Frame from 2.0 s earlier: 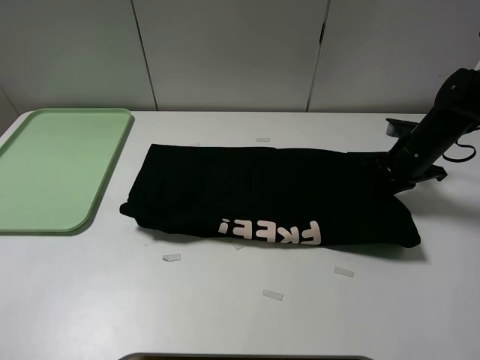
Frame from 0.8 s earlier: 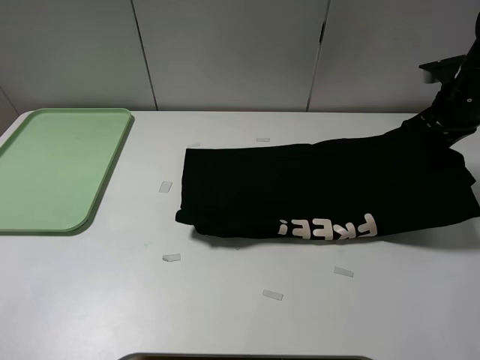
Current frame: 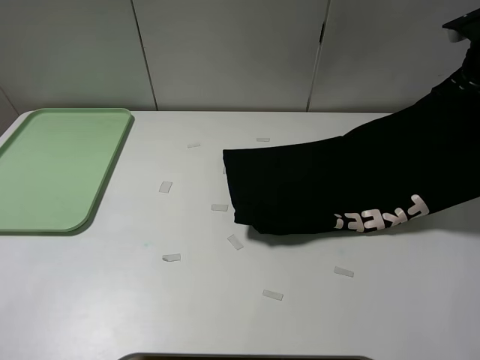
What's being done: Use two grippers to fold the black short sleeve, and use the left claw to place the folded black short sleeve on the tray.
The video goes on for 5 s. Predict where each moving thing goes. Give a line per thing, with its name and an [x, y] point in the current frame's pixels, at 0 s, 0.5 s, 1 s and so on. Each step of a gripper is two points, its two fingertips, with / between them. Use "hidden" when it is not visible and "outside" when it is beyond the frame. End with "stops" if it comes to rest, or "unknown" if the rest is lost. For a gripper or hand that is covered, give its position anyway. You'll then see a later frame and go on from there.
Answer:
black short-sleeve shirt: [367, 173] [356, 183] [348, 184] [330, 186] stops
right gripper: [464, 122]/[468, 124] [430, 157]/[435, 158] [400, 159]/[404, 159] [367, 158]/[375, 156] [339, 145]/[381, 133] [353, 114]/[413, 96] [395, 133]/[466, 112] [450, 191]/[478, 172] outside outside outside

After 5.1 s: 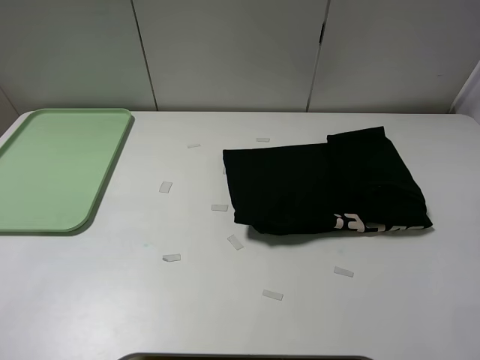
left gripper: outside outside outside outside outside [28, 140]/[4, 159] [163, 140]/[107, 157] [240, 165]/[193, 182] [259, 171]/[215, 188] [269, 175]/[229, 190] [261, 181]/[241, 189]

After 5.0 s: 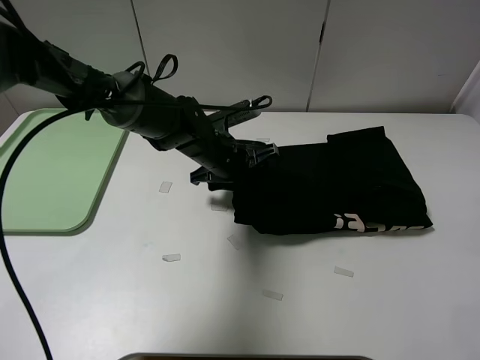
black short-sleeve shirt: [328, 185] [329, 185] [328, 185] [297, 190] [251, 195] [216, 196] [203, 197] [224, 206] [229, 206] [234, 206] [235, 205]
left gripper: [262, 181]/[241, 189] [254, 185]/[249, 187] [249, 178]/[245, 179] [217, 172]/[213, 173] [179, 158]/[174, 159] [163, 138]/[159, 139] [171, 133]/[167, 134] [218, 156]/[212, 157] [236, 158]/[224, 161] [254, 160]/[237, 165] [262, 156]/[227, 160]

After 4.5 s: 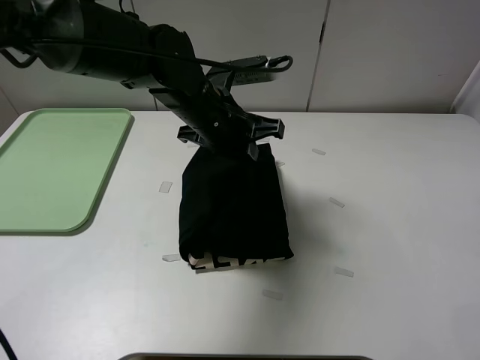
left gripper: [255, 160]/[237, 165] [262, 156]/[227, 160] [270, 153]/[217, 155] [264, 156]/[201, 160] [242, 167]/[180, 177] [221, 178]/[158, 195] [214, 188]/[154, 209] [227, 194]/[172, 216] [235, 197]/[187, 217] [228, 204]/[204, 214] [219, 208]/[211, 211]

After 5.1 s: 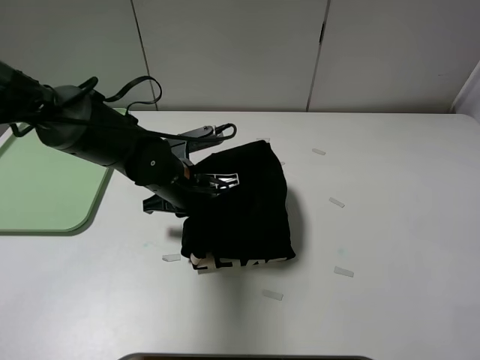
black short-sleeve shirt: [238, 205] [229, 204] [225, 204] [223, 204] [225, 204] [215, 204] [180, 203] [146, 201] [107, 198] [63, 189] [43, 166]
left gripper: [217, 209]/[211, 211] [196, 190]/[189, 193] [187, 178]/[165, 187] [200, 179]/[154, 196] [218, 198]/[180, 211] [210, 201]/[192, 208] [174, 194]/[160, 200] [137, 187]/[128, 191] [97, 180]/[90, 183] [50, 173]/[43, 176] [18, 154]/[11, 157]

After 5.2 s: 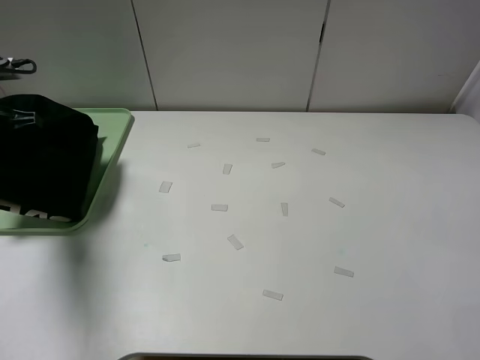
black short-sleeve shirt: [36, 158] [29, 160] [29, 171] [29, 174] [29, 174] [37, 172] [61, 166] stops
left gripper: [7, 148]/[1, 151] [14, 143]/[0, 151] [28, 135]/[0, 150] [30, 149]/[0, 166] [47, 161]/[8, 179] [78, 159]/[26, 177] [112, 139]/[56, 151] [98, 115]/[39, 127] outside outside outside

